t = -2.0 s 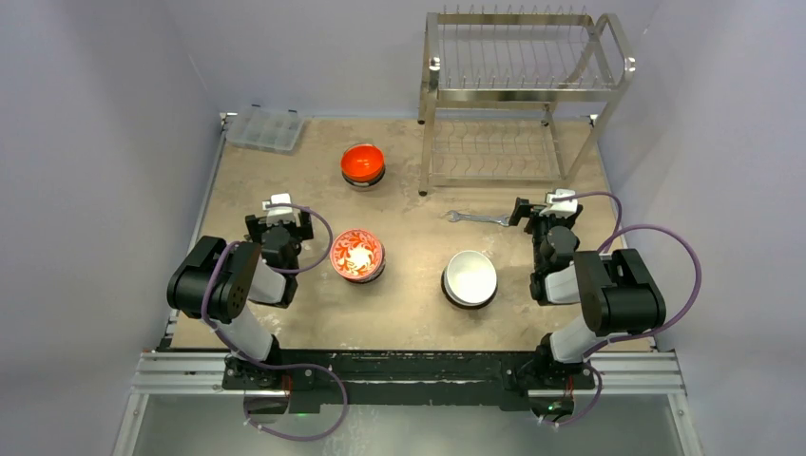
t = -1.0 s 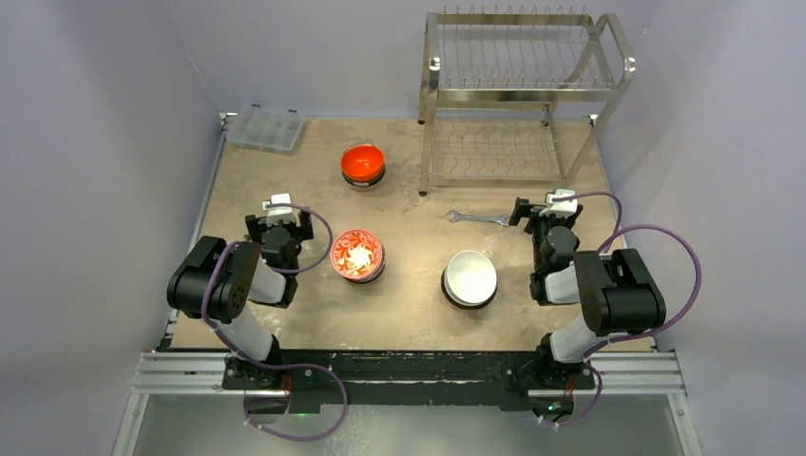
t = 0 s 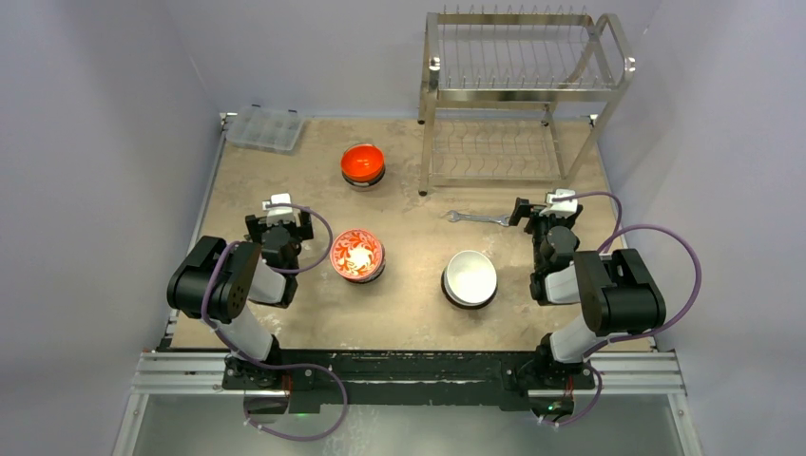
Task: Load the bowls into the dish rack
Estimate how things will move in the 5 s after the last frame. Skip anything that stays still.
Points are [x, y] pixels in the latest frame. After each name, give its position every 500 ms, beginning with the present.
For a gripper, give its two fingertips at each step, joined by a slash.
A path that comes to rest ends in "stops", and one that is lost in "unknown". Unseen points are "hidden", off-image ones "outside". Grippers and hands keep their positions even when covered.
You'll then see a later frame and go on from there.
robot's left gripper: [262, 217]/[299, 212] [262, 217]/[299, 212] [256, 202]/[293, 191] [279, 209]/[310, 190] [331, 164]/[361, 157] [360, 161]/[388, 160] stops
robot's right gripper: [519, 196]/[555, 200] [519, 197]/[555, 200] [521, 181]/[558, 184] [519, 177]/[550, 190] [479, 193]/[507, 194] [427, 173]/[457, 164] [410, 153]/[434, 143] [409, 148]/[412, 146] [384, 160]/[400, 150] [427, 175]/[453, 171] [476, 184]/[493, 199]

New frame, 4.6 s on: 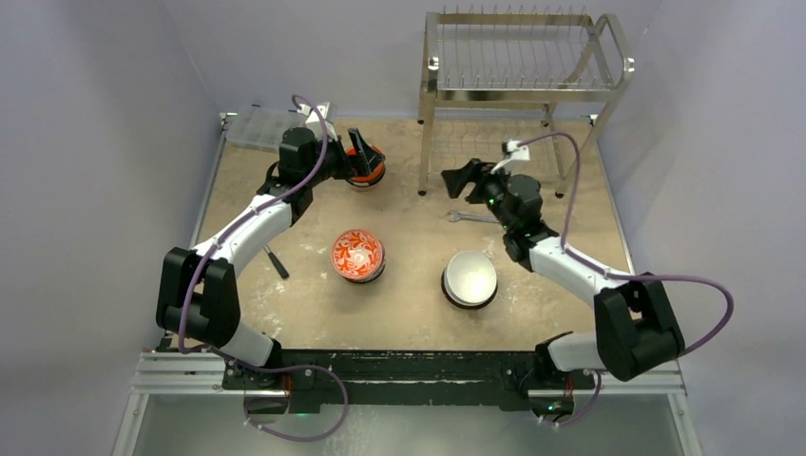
steel two-tier dish rack: [518, 101] [518, 101] [518, 101] [518, 104] [518, 112] [519, 129] [513, 132] [513, 132] [513, 132] [505, 134] [481, 138]
robot's left gripper: [355, 158]/[383, 157] [355, 159]/[383, 158] [354, 159]/[382, 159] [354, 160]/[382, 159] [354, 160]/[382, 159] [355, 160]/[383, 160] [354, 164]/[383, 164] [391, 193]/[422, 202] [395, 183]/[429, 186] [407, 172]/[416, 172] [376, 166]/[383, 166]
robot's right gripper: [444, 171]/[470, 172] [477, 186]/[492, 202] [479, 172]/[489, 188] [489, 175]/[491, 181] [491, 187]/[493, 196] [485, 204]/[488, 212] [473, 203]/[481, 217] [483, 198]/[505, 202] [495, 213]/[523, 216] [516, 208]/[550, 216] [521, 199]/[555, 209]

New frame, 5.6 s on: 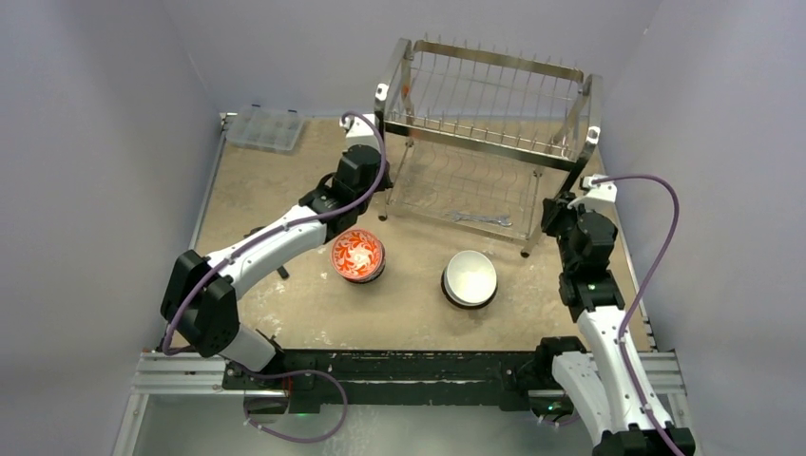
steel two-tier dish rack: [484, 141] [496, 136] [493, 127] stops
plain white bowl: [470, 277] [470, 277] [470, 277] [470, 277] [470, 277] [470, 277] [467, 278] [456, 280] [451, 280] [447, 276] [448, 270]
robot's left gripper: [382, 166]/[388, 166] [404, 171]/[409, 171] [406, 188]/[408, 188] [384, 208]/[407, 207] [408, 241]/[436, 244] [415, 250]/[441, 253] [421, 261]/[443, 265] [418, 272]/[436, 276] [432, 276]/[434, 276] [424, 267]/[426, 267] [426, 261]/[428, 261]
robot's right gripper: [550, 199]/[555, 200] [556, 198]/[565, 200] [552, 187]/[561, 190] [524, 189]/[557, 199] [493, 232]/[520, 238] [478, 260]/[500, 268] [462, 276]/[479, 281] [453, 276]/[473, 278] [458, 263]/[482, 262] [456, 259]/[476, 256] [460, 260]/[465, 259]

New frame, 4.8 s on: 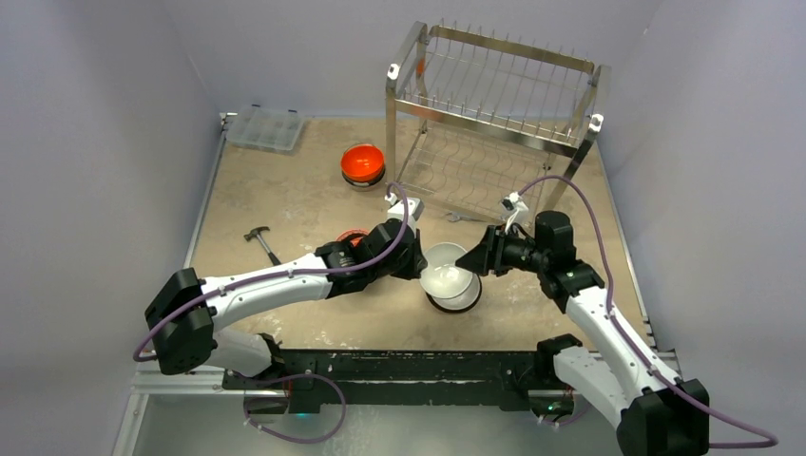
plain white bowl: [446, 271] [452, 269] [454, 267] [455, 264] [456, 261] [457, 260] [456, 260] [454, 259] [440, 251] [426, 243] [425, 248]
robot's left gripper: [425, 262]/[426, 262] [427, 247]/[444, 251] [416, 255]/[450, 260] [441, 271]/[464, 268] [457, 279]/[472, 273] [455, 279]/[471, 273] [457, 277]/[472, 271] [454, 275]/[467, 271] [433, 262]/[446, 256] [423, 260]/[437, 254] [422, 265]/[435, 260]
robot's right gripper: [456, 261]/[466, 259] [464, 263]/[465, 263] [464, 262]/[464, 262] [465, 257]/[465, 257] [466, 255]/[467, 255] [470, 252]/[470, 251] [469, 251]/[469, 251] [467, 251]/[472, 249] [464, 246]/[482, 243] [507, 215]/[540, 228] [541, 180]/[571, 195]

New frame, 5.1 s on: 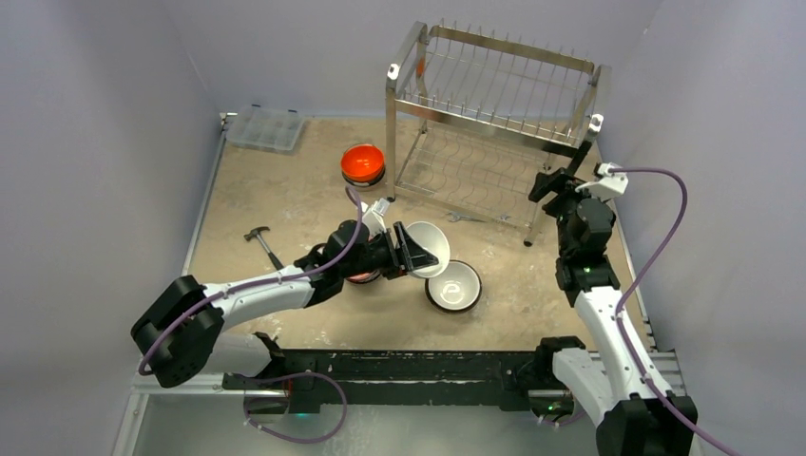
steel two-tier dish rack: [492, 126] [487, 126] [480, 133] [475, 144] [472, 152] [472, 154] [471, 155] [471, 155] [471, 155] [473, 150] [484, 142]
plain white bowl: [424, 249] [426, 251] [426, 252] [426, 250] [436, 244] [456, 233] [479, 220] [493, 213] [488, 213] [455, 215] [432, 219]
robot's left gripper: [423, 265]/[436, 260] [424, 267]/[437, 262] [423, 268]/[436, 262] [422, 267]/[436, 263] [429, 259]/[444, 256] [449, 247]/[464, 244] [471, 233]/[487, 231] [483, 222]/[500, 222] [478, 221]/[495, 223] [437, 230]/[455, 231] [418, 231]/[436, 232]
robot's right gripper: [541, 173]/[569, 185] [547, 175]/[552, 176] [534, 189]/[542, 189] [518, 213]/[526, 212] [509, 229]/[516, 227] [506, 231]/[515, 228] [506, 222]/[522, 216] [505, 221]/[521, 215] [503, 223]/[518, 218] [498, 230]/[513, 230] [527, 214]/[543, 221]

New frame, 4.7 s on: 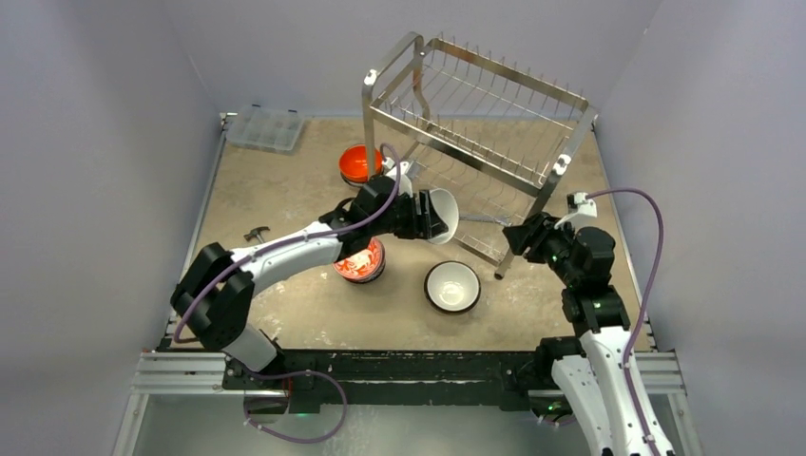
steel two-tier dish rack: [474, 146] [494, 139] [490, 140] [491, 139] [491, 139] [468, 136] [461, 136] [483, 129] [490, 126] stops
plain white bowl: [440, 215] [426, 223] [415, 230] [416, 232] [418, 234] [434, 250] [445, 258] [444, 255] [439, 253] [445, 259] [450, 257]
robot's left gripper: [428, 226]/[446, 227] [414, 232]/[432, 234] [403, 239]/[422, 240] [408, 243]/[425, 244] [409, 244]/[425, 245] [425, 257]/[439, 261] [437, 267]/[453, 272] [434, 263]/[449, 268] [428, 259]/[444, 264] [438, 267]/[452, 273] [438, 266]/[455, 271]
robot's right gripper: [506, 227]/[521, 230] [538, 203]/[558, 215] [524, 200]/[555, 215] [503, 232]/[529, 243] [506, 217]/[531, 233] [468, 234]/[487, 239] [467, 236]/[486, 240] [510, 187]/[537, 205] [485, 217]/[509, 220] [460, 253]/[472, 247] [458, 249]/[458, 249]

